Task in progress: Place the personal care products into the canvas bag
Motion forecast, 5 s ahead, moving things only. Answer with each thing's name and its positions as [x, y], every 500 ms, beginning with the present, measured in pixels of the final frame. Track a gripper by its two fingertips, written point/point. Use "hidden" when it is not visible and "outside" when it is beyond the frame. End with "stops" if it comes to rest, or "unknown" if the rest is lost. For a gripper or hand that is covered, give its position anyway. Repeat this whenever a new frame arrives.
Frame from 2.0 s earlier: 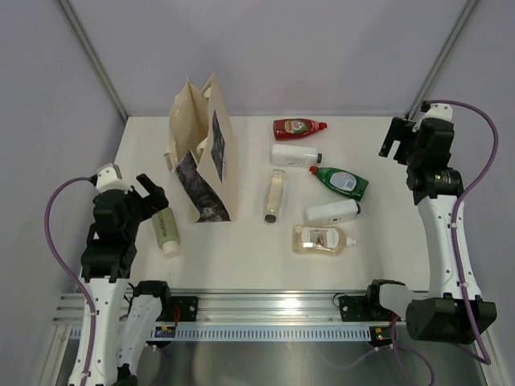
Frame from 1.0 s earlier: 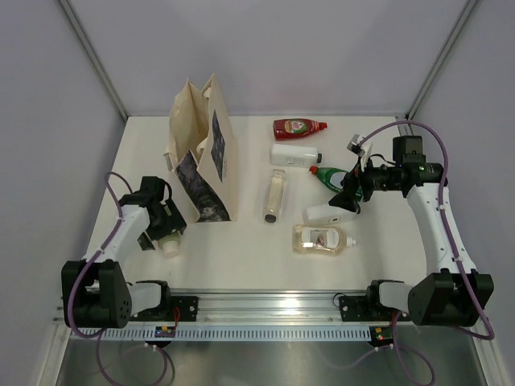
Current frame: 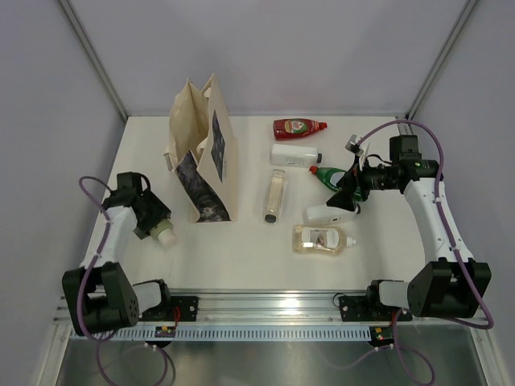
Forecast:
olive green bottle with white cap: [156, 224] [143, 184] [150, 122] [184, 111] [196, 113] hidden hidden hidden hidden hidden hidden
green dish soap bottle: [341, 182] [341, 182] [341, 182] [341, 182] [341, 182] [341, 182] [341, 182] [340, 183] [340, 185] [348, 181] [343, 158]
canvas bag: [203, 153] [203, 153] [203, 153] [203, 153] [203, 153] [204, 153] [204, 153] [204, 153] [204, 153] [204, 153] [213, 151]
robot's left gripper: [153, 232]/[167, 218] [139, 187]/[154, 172] [144, 124]/[165, 114] [180, 107]/[200, 101] [190, 114]/[212, 110] [191, 108]/[215, 104] [171, 103]/[201, 102] [168, 155]/[196, 153] [189, 156]/[210, 152] [198, 160]/[217, 155] [243, 158]/[261, 155]
robot's right gripper: [327, 203]/[336, 185] [327, 198]/[335, 181] [327, 190]/[334, 174] [326, 191]/[333, 175] [325, 193]/[333, 177] [325, 192]/[333, 177] [339, 182]/[352, 168] [337, 184]/[348, 171] [335, 196]/[346, 183] [341, 189]/[347, 185] [335, 162]/[340, 163]

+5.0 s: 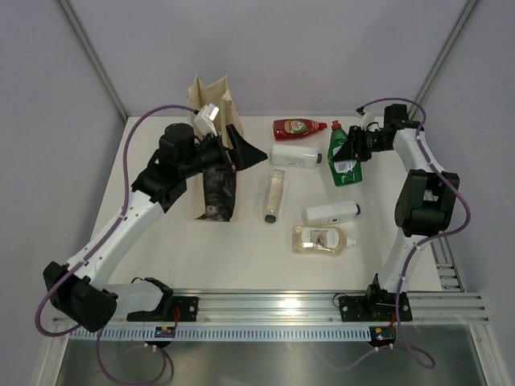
green dish soap bottle: [343, 156] [332, 146] [294, 129] [217, 89] [191, 114] [192, 146] hidden hidden hidden hidden hidden
canvas bag: [214, 150] [220, 150] [204, 153] [204, 153] [204, 153] [202, 153] [196, 150] stops
robot's left gripper: [248, 158]/[265, 154] [263, 155]/[283, 152] [221, 156]/[248, 157] [164, 167]/[195, 165] [143, 182]/[175, 178] [147, 185]/[179, 180] [164, 177]/[195, 174] [225, 158]/[252, 159] [265, 191]/[290, 194] [262, 196]/[276, 199] [264, 199]/[276, 200]
robot's right gripper: [334, 160]/[339, 161] [322, 149]/[325, 151] [284, 132]/[288, 132] [205, 91]/[211, 91] [184, 113]/[192, 111] [186, 119]/[203, 109] [193, 104]/[207, 88] [268, 127]/[281, 117] [332, 176]/[346, 174] [332, 183]/[345, 181] [331, 183]/[344, 181]

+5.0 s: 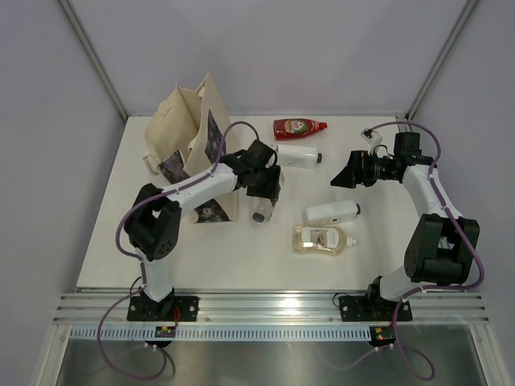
slim clear bottle with black cap: [268, 195] [223, 126] [168, 102] [182, 123] hidden hidden hidden hidden hidden hidden hidden
white bottle with black cap: [332, 212] [332, 212] [332, 212] [332, 212] [332, 212] [331, 211] [326, 203] [303, 174] [235, 107] [201, 99] hidden
robot's left gripper: [264, 196]/[276, 197] [215, 108]/[228, 105] [164, 103]/[177, 98] [184, 135]/[197, 131] [180, 120]/[200, 114] [140, 124]/[172, 120] [130, 167]/[161, 158] [133, 168]/[162, 159] [136, 171]/[164, 161] [135, 178]/[163, 169] [153, 176]/[179, 173]
robot's right gripper: [331, 183]/[344, 181] [331, 182]/[344, 180] [331, 182]/[343, 179] [331, 185]/[342, 182] [334, 205]/[340, 187] [332, 221]/[329, 198] [327, 212]/[327, 202] [303, 181]/[308, 174] [220, 102]/[231, 98] [194, 105]/[205, 101] [188, 104]/[207, 89]

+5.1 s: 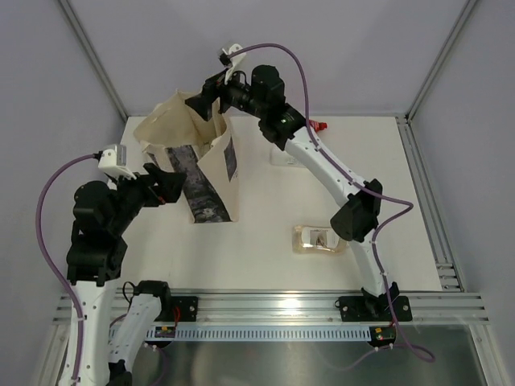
amber soap bottle with white cap: [322, 240] [322, 240] [322, 239] [319, 236] [314, 234] [315, 228] [315, 211] [311, 202] [309, 200] [307, 198] [303, 200]
robot's left gripper: [158, 175]/[185, 173] [198, 178]/[221, 183] [222, 187]/[244, 194] [222, 192]/[243, 199] [222, 193]/[243, 200] [228, 192]/[249, 197] [252, 182]/[273, 175] [275, 180]/[297, 173] [283, 178]/[304, 171] [291, 183]/[308, 178] [296, 181]/[307, 177]
robot's right gripper: [187, 101]/[206, 82] [276, 171]/[275, 144] [318, 250]/[316, 227] [312, 245]/[314, 225] [305, 247]/[312, 224] [303, 245]/[312, 226] [302, 211]/[313, 203] [298, 203]/[308, 199] [297, 201]/[307, 197] [292, 199]/[303, 193] [290, 197]/[301, 193]

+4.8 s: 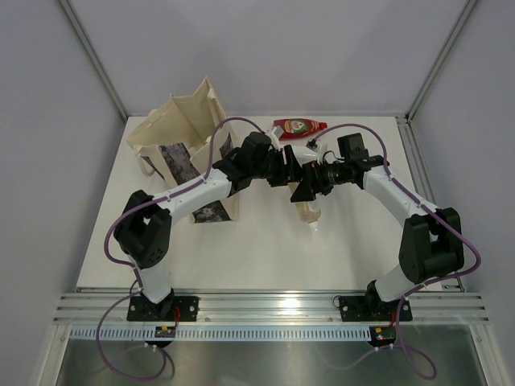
amber soap bottle with white cap: [305, 199] [299, 200] [287, 195] [278, 150] [217, 99] [182, 105] [191, 133] hidden hidden hidden hidden
wide white bottle with black cap: [295, 156] [295, 156] [295, 156] [295, 156] [295, 156] [295, 156] [295, 156] [295, 156] [295, 157] [295, 167] [282, 143]
robot's left gripper: [296, 182]/[308, 178] [289, 184]/[299, 178] [278, 182]/[287, 176] [266, 143]/[271, 134] [200, 86]/[200, 73] [150, 103]/[151, 89] [179, 132]/[188, 115] [166, 125]/[186, 110] [143, 154]/[170, 147] [150, 168]/[175, 159] [150, 172]/[175, 164]
robot's right gripper: [291, 199]/[302, 193] [290, 198]/[301, 192] [313, 184]/[317, 174] [316, 185]/[318, 175] [320, 184]/[323, 177] [321, 187]/[323, 179] [320, 177]/[329, 165] [299, 156]/[307, 138] [300, 164]/[307, 147] [300, 173]/[304, 164] [292, 158]/[298, 160]

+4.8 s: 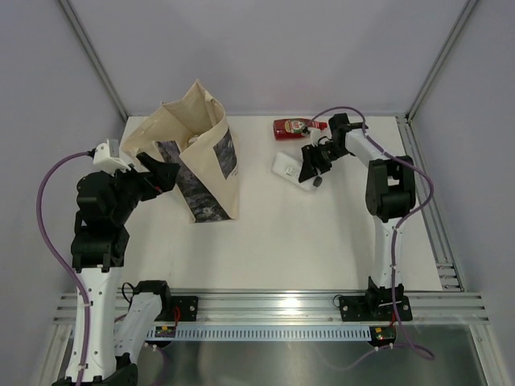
wide white bottle with black cap: [296, 171] [265, 109] [188, 98] [203, 111] [201, 126] hidden hidden hidden hidden hidden hidden
red bottle with label: [298, 128] [298, 128] [298, 128] [298, 128] [298, 128] [298, 128] [298, 128] [298, 128] [298, 128] [301, 133] [308, 167]
robot's left gripper: [152, 173]/[176, 164] [148, 172]/[173, 165] [138, 183]/[165, 174] [132, 191]/[159, 181] [132, 193]/[160, 184] [132, 194]/[159, 185] [150, 191]/[176, 186] [162, 183]/[186, 178] [163, 184]/[186, 177] [165, 185]/[187, 176] [166, 189]/[188, 181]
robot's right gripper: [299, 181]/[305, 178] [268, 122]/[271, 126] [190, 109]/[197, 115] [199, 119]/[210, 126] [196, 122]/[209, 130] [188, 108]/[207, 116] [250, 117]/[263, 101] [304, 142]/[309, 121] [295, 142]/[296, 120] [298, 137]/[298, 125] [312, 173]/[310, 162]

